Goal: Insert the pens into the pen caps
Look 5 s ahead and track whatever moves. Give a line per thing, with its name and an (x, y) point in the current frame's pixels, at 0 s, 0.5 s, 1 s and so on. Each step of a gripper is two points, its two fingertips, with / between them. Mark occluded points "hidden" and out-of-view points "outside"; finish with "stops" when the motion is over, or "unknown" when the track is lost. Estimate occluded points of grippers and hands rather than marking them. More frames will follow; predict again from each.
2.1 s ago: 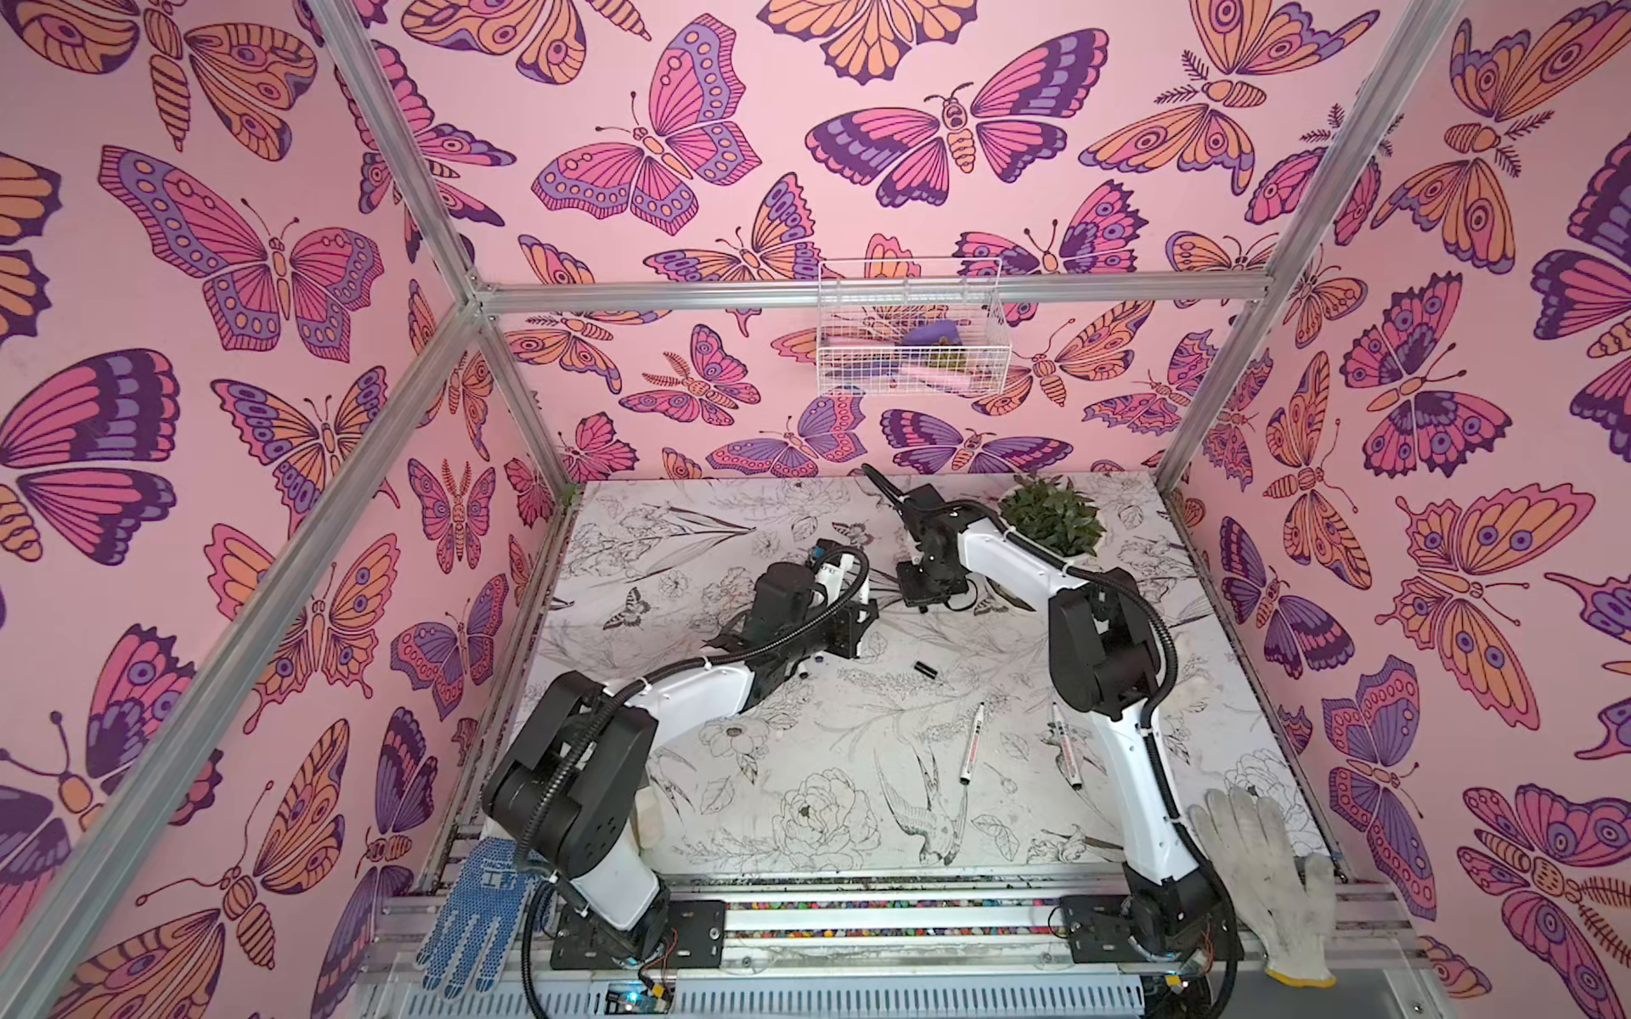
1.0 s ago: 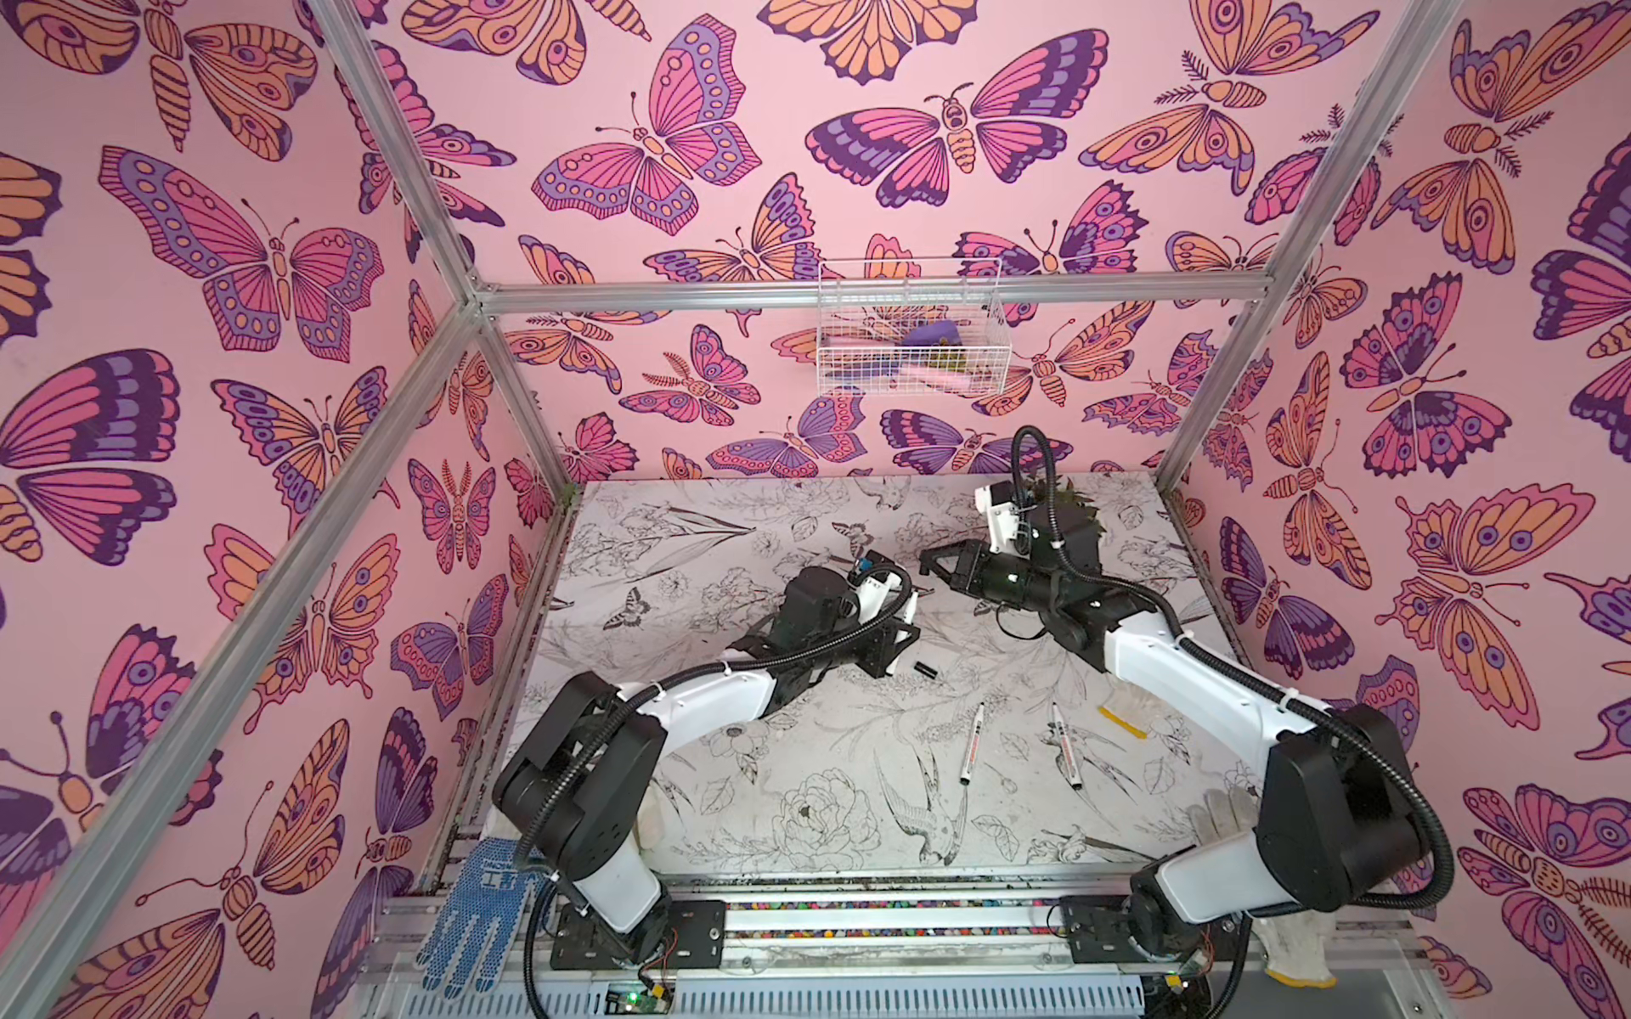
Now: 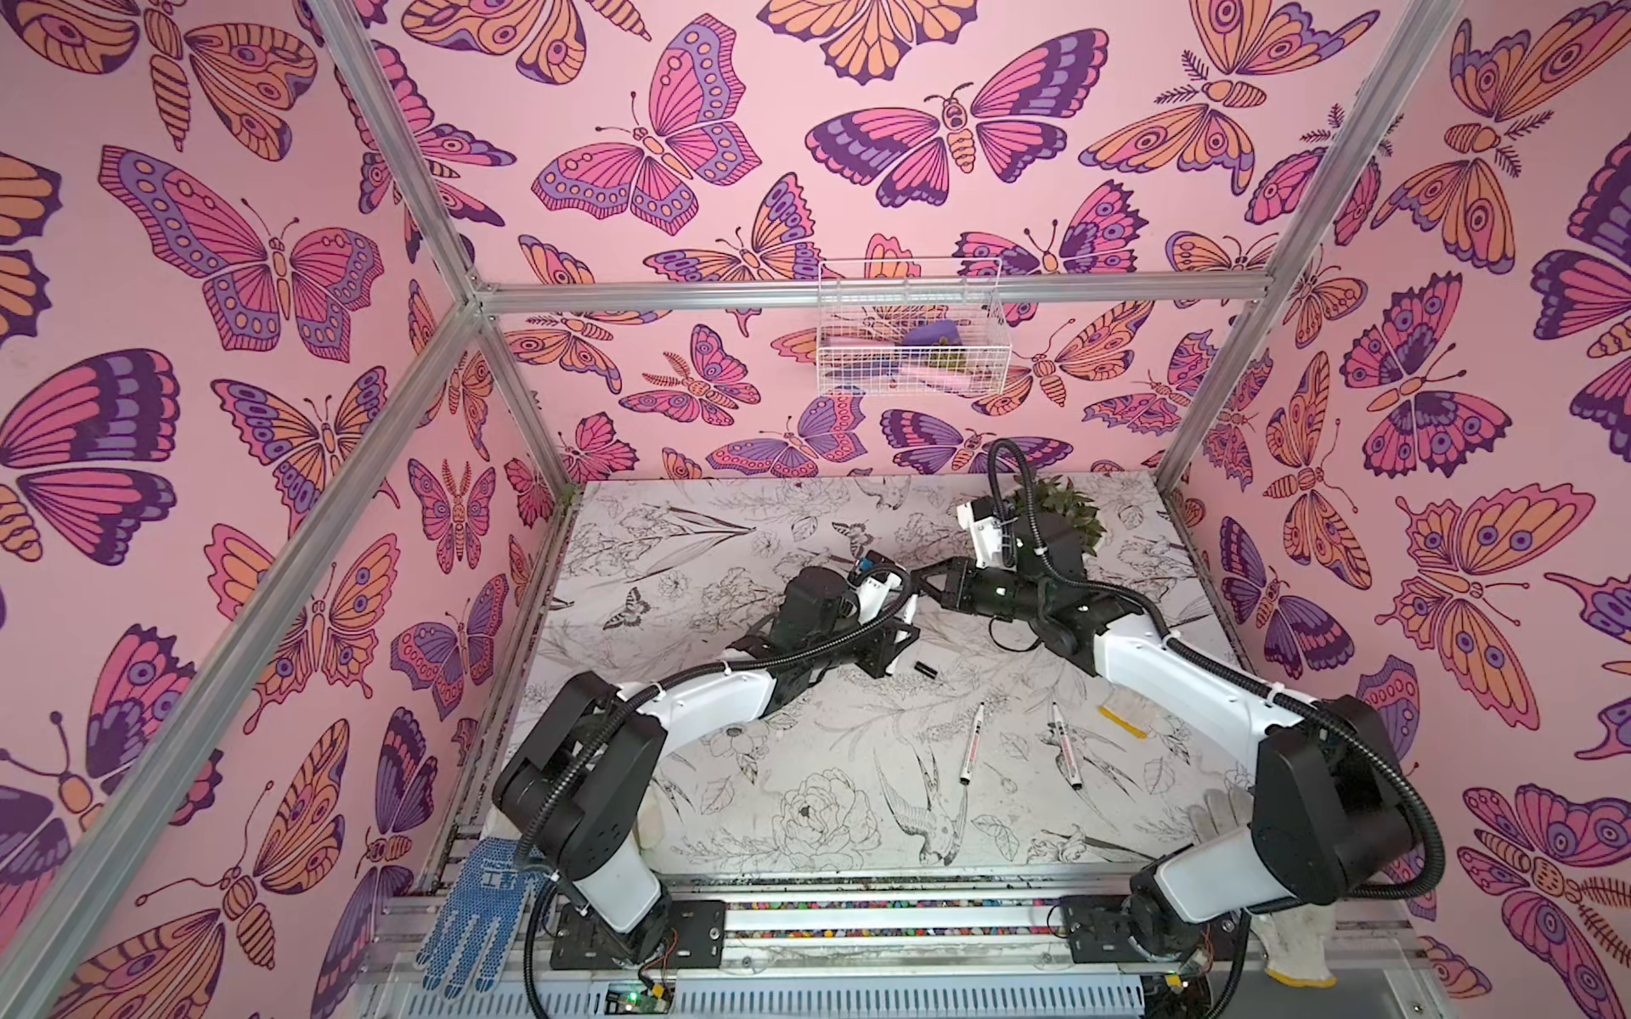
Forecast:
left gripper: (900, 639)/(915, 634) (904, 642)/(920, 637) (916, 629)/(931, 622) (925, 622)/(940, 614) stops

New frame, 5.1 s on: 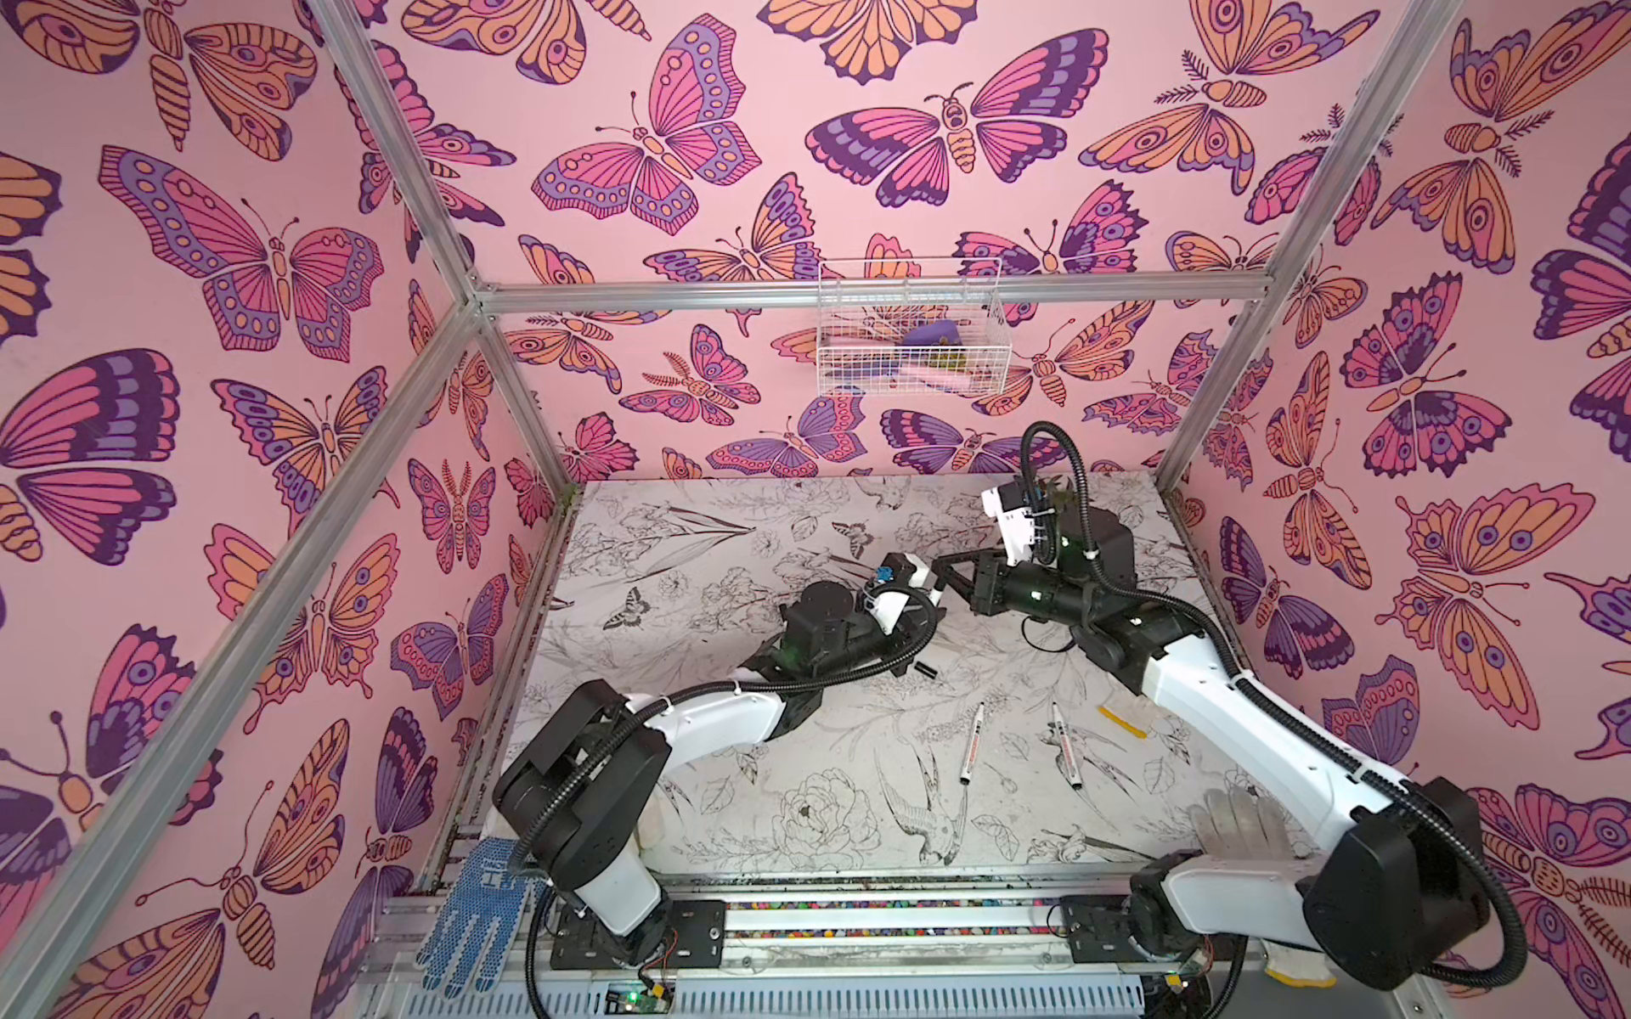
white pen: (920, 614) (921, 604) (923, 593) (928, 579) (928, 573) (925, 575) (913, 617) (906, 632) (899, 646) (893, 648) (889, 636)
left gripper: (922, 622)/(940, 611) (922, 613)/(939, 604) (924, 603)/(939, 596) (930, 589)/(947, 581) (931, 583)/(949, 576) (930, 586)/(948, 578) (919, 625)/(936, 617) (910, 642)/(926, 632) (901, 656)/(916, 646) (896, 658)/(911, 648) (892, 646)/(907, 636)
right gripper: (933, 563)/(938, 576) (936, 556)/(941, 569) (939, 548)/(944, 560) (944, 535)/(949, 548) (935, 532)/(942, 547) (933, 537)/(940, 552) (928, 578)/(933, 593) (918, 600)/(924, 615) (909, 618)/(916, 633) (903, 622)/(911, 637) (900, 608)/(907, 623)

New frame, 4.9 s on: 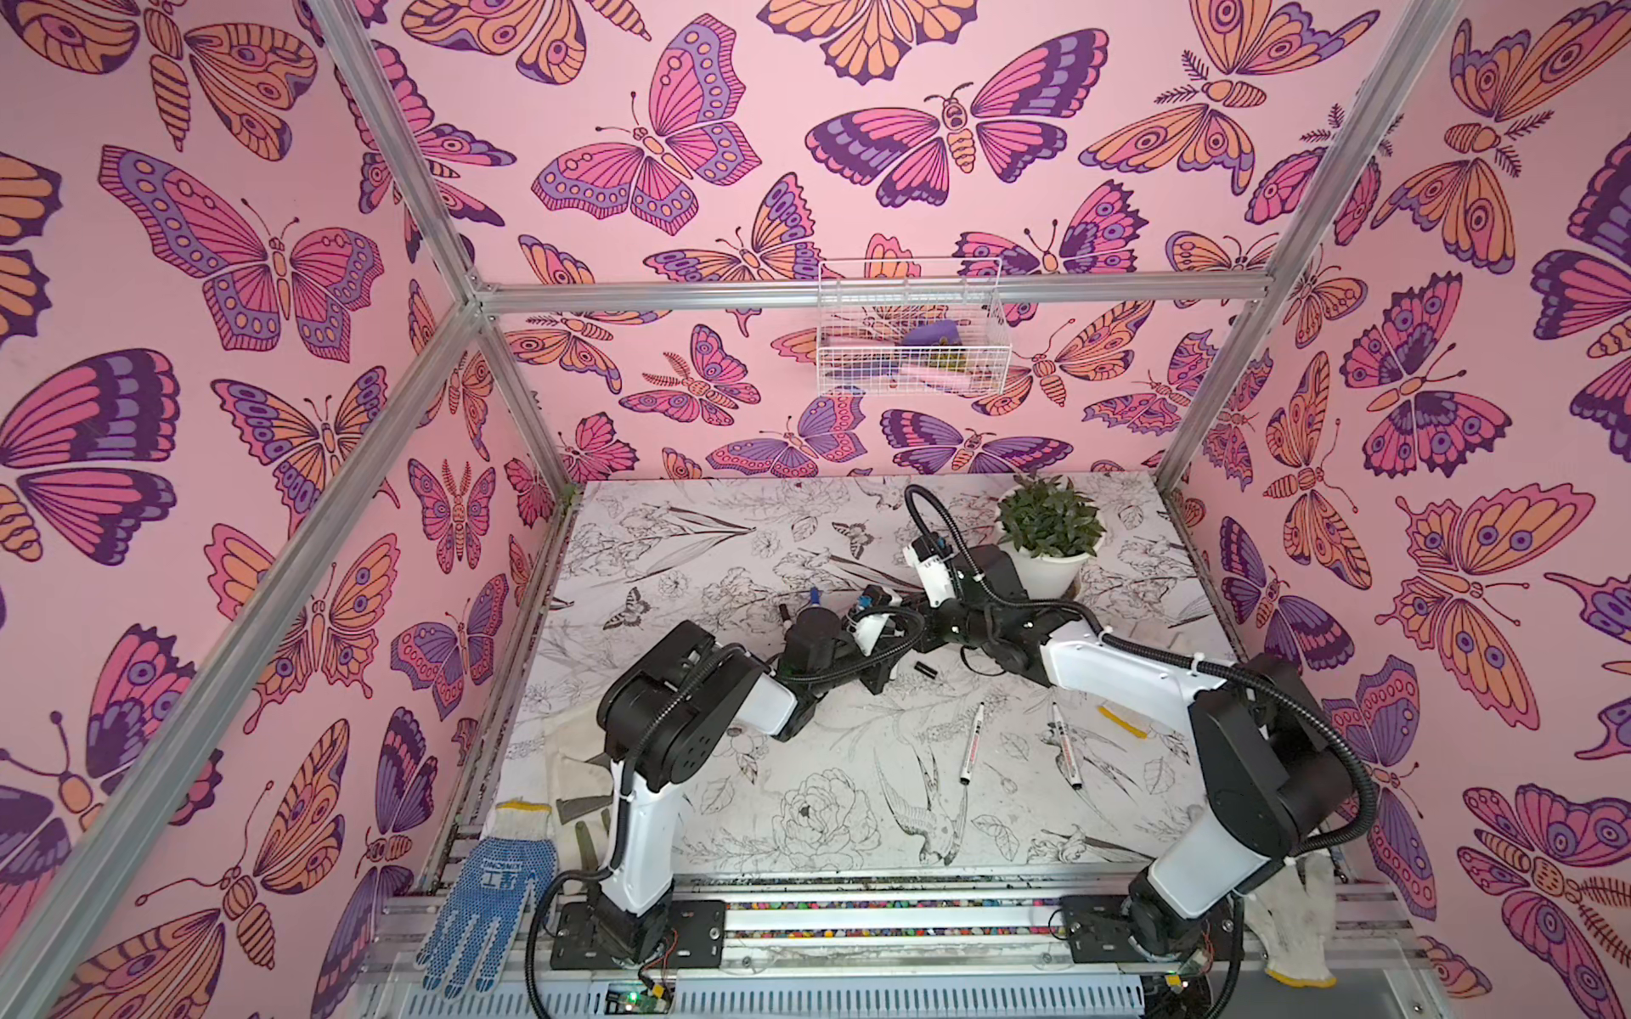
white pen: (887, 642) (898, 612) (897, 613) (897, 620) (903, 616) (909, 616) (906, 623) (891, 633) (838, 627) hidden (775, 667)
dark pen cap: hidden hidden hidden hidden hidden (932, 596) (927, 602) (906, 611) (846, 604) hidden hidden
left gripper: (889, 652)/(905, 642) (900, 622)/(916, 612) (900, 623)/(915, 613) (901, 630)/(916, 619) (911, 625)/(925, 611) (918, 624)/(932, 610) (912, 632)/(927, 622) (890, 646)/(908, 636) (809, 645)/(826, 636) (770, 656)/(786, 651) (782, 660)/(800, 653)
right gripper: (897, 614)/(905, 629) (907, 584)/(915, 600) (906, 586)/(914, 601) (909, 592)/(916, 607) (921, 582)/(927, 595) (930, 580)/(935, 592) (934, 581)/(940, 592) (939, 568)/(946, 580) (945, 574)/(954, 585) (945, 614)/(958, 626) (949, 670)/(965, 681)

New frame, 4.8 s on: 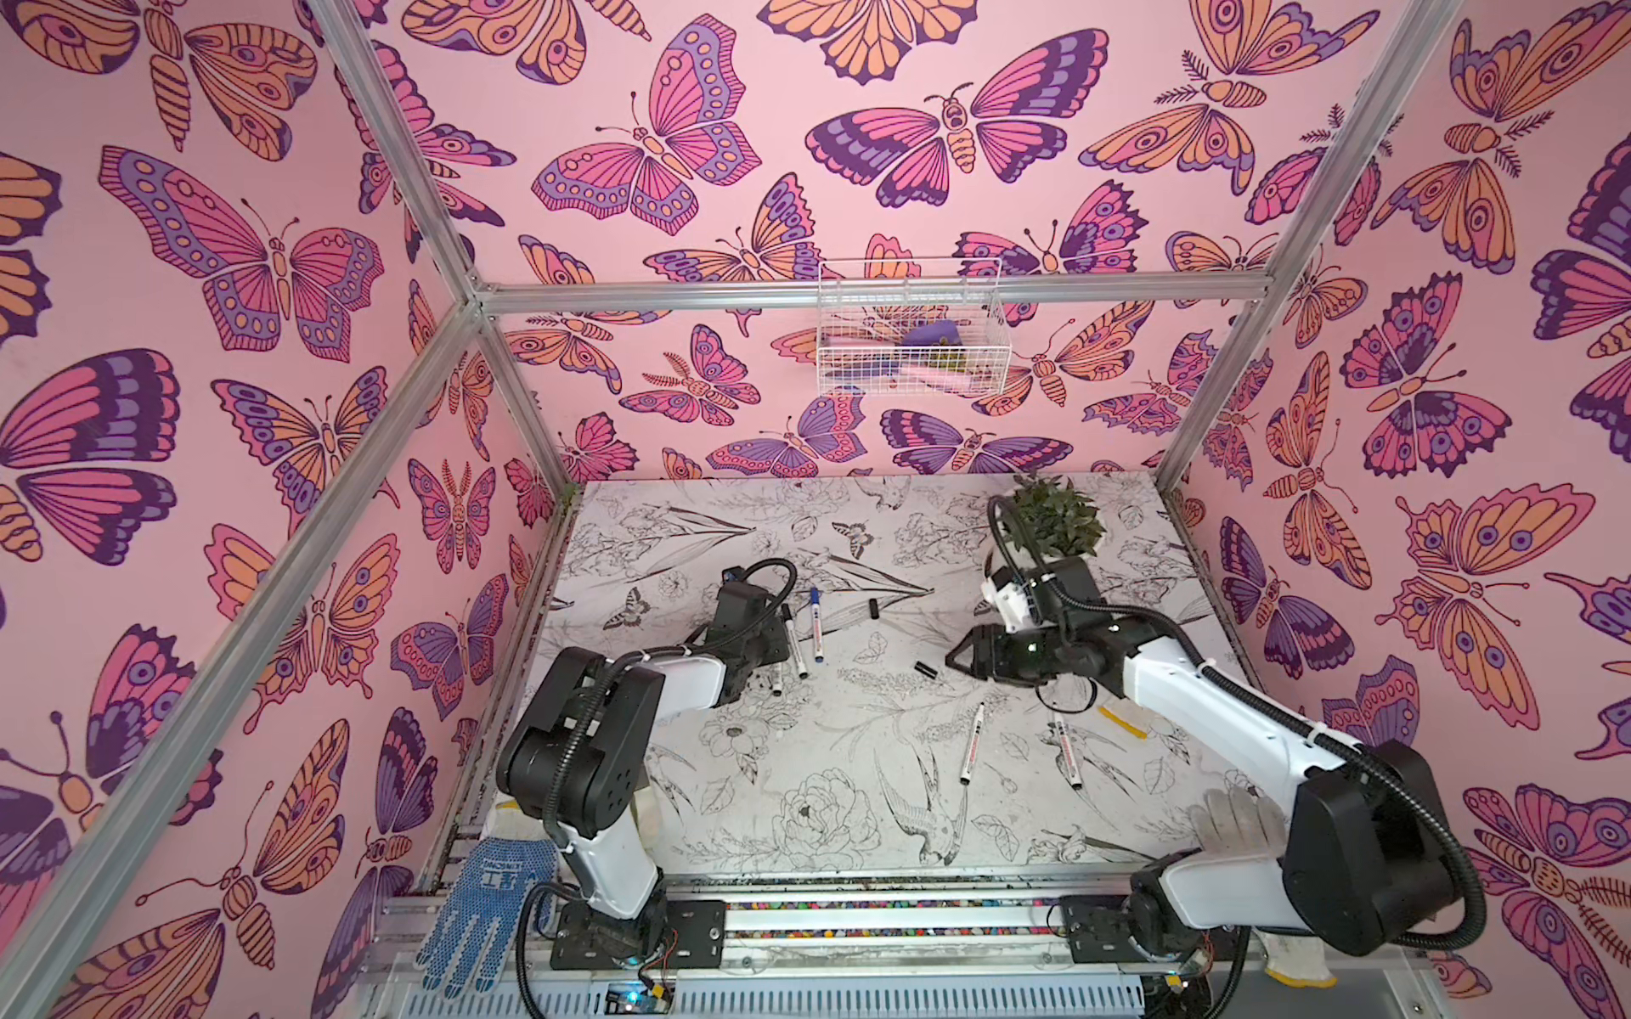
white pen: (971, 744) (973, 743) (976, 742) (947, 669) (928, 632) (922, 632) (892, 629) (863, 614) (833, 599) stops
black pen cap: (925, 670) (925, 670) (925, 670) (925, 670) (925, 670) (925, 670) (925, 670) hidden hidden (910, 642) (908, 636)
left gripper: (770, 662)/(787, 657) (801, 657)/(819, 647) (832, 651)/(850, 636) (885, 660)/(899, 643) (915, 657)/(930, 645) (920, 650)/(935, 642) (887, 645)/(905, 637) (861, 627)/(878, 620) (836, 609)/(851, 604) stops
right gripper: (945, 657)/(961, 670) (955, 689)/(971, 697) (964, 720)/(982, 723) (941, 654)/(953, 662) (925, 616)/(935, 627) (920, 614)/(930, 627) (917, 614)/(933, 632) (912, 642)/(930, 653) (907, 670)/(928, 675) (905, 647)/(924, 651) (900, 632)/(919, 635)

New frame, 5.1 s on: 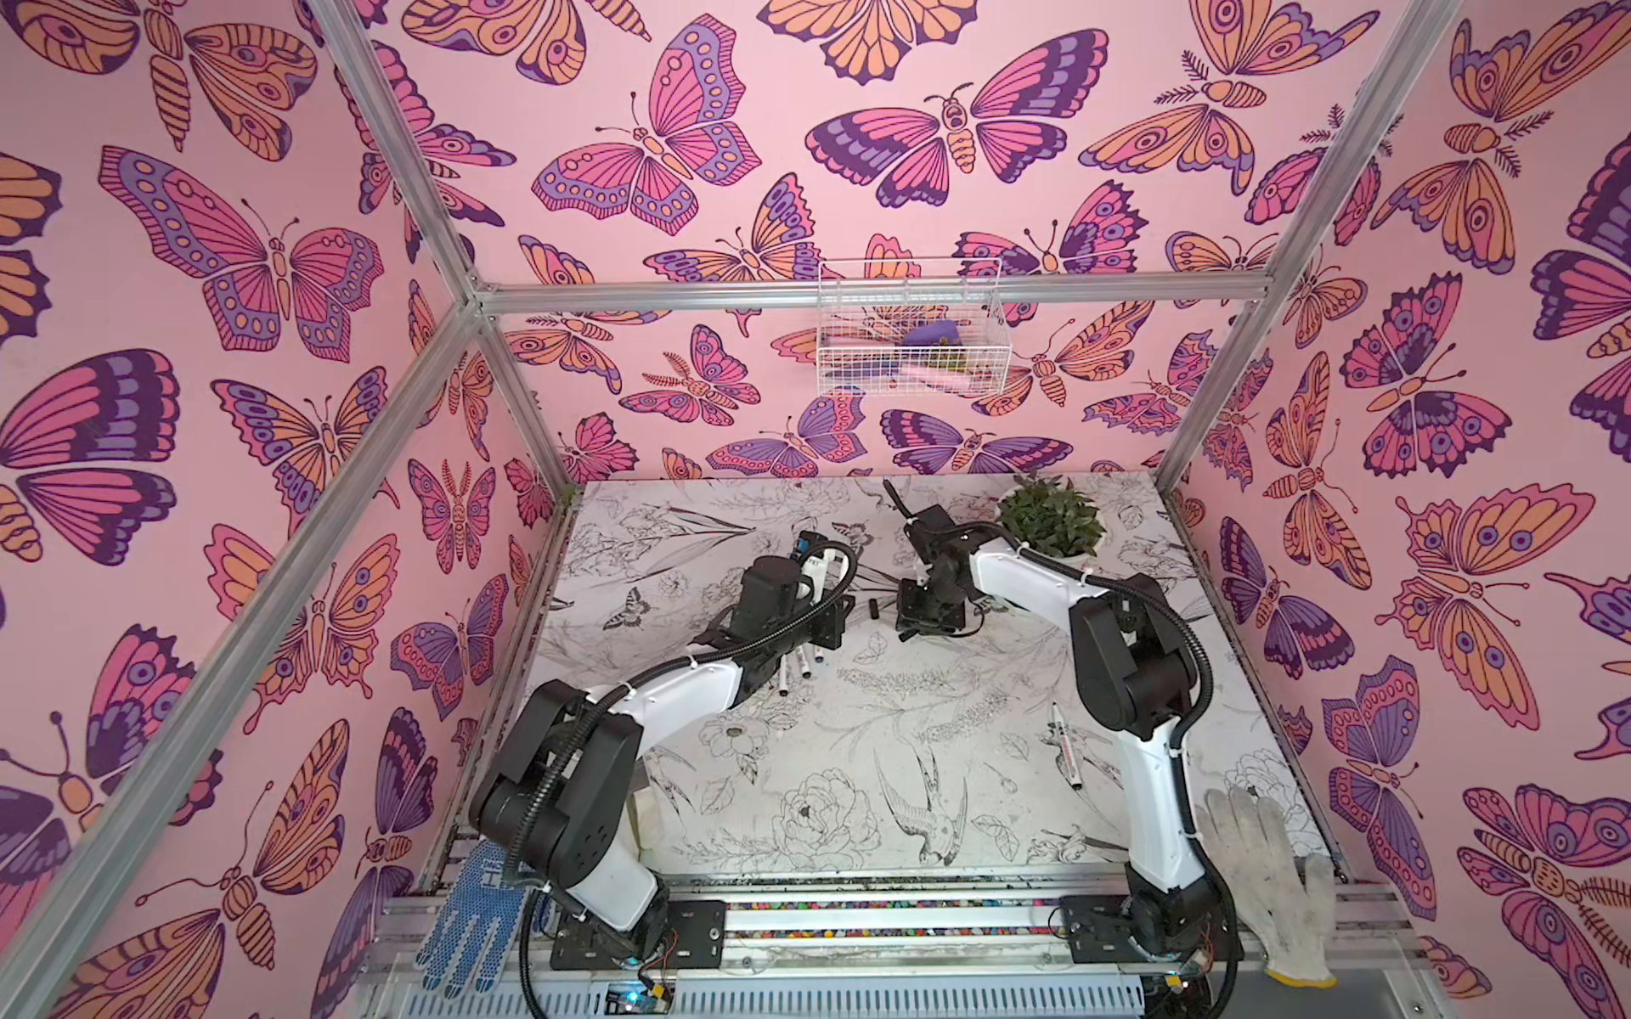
white pen: (833, 599) (833, 599) (833, 599) (833, 599) (833, 599) (833, 599) (833, 599) (864, 619) (890, 633) (905, 639) (906, 639)
black pen cap: (907, 634) (907, 637) (916, 661) (925, 685) (925, 696) (925, 706) (935, 714) (960, 677) (947, 620) (930, 586) (926, 592)
left gripper: (836, 609)/(851, 604) (836, 609)/(851, 604) (837, 609)/(852, 604) (838, 609)/(854, 604) (838, 609)/(854, 604) (838, 609)/(854, 604) (838, 609)/(854, 604) (865, 629)/(882, 624) (888, 647)/(905, 642) (900, 657)/(917, 652) (901, 657)/(919, 652)
right gripper: (900, 629)/(917, 632) (892, 632)/(912, 634) (907, 652)/(926, 655) (922, 672)/(940, 675) (921, 686)/(938, 688) (920, 700)/(936, 701) (924, 707)/(941, 707) (954, 674)/(965, 678) (945, 611)/(952, 621) (929, 573)/(934, 586) (923, 579)/(928, 592)

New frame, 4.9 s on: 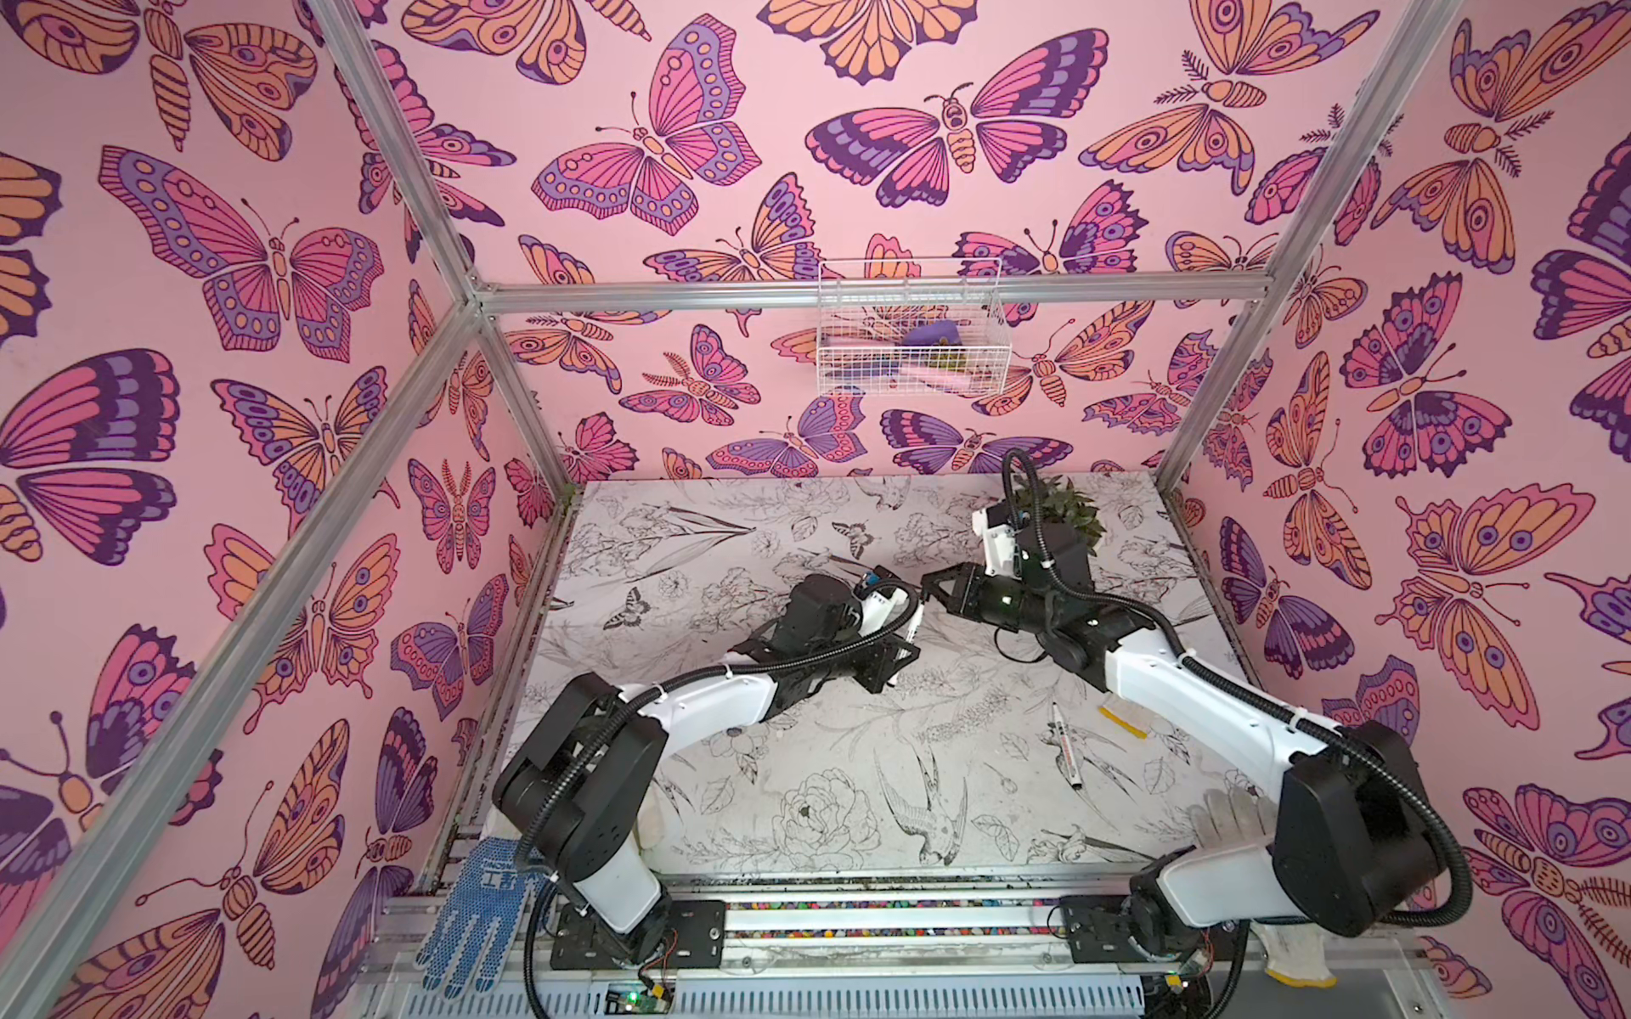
right gripper: (922, 578)/(928, 591) (927, 583)/(932, 595) (930, 586)/(935, 599) (932, 590)/(937, 603) (934, 595)/(940, 607) (938, 603)/(943, 615) (936, 609)/(941, 622) (935, 602)/(939, 616) (935, 595)/(938, 610) stops

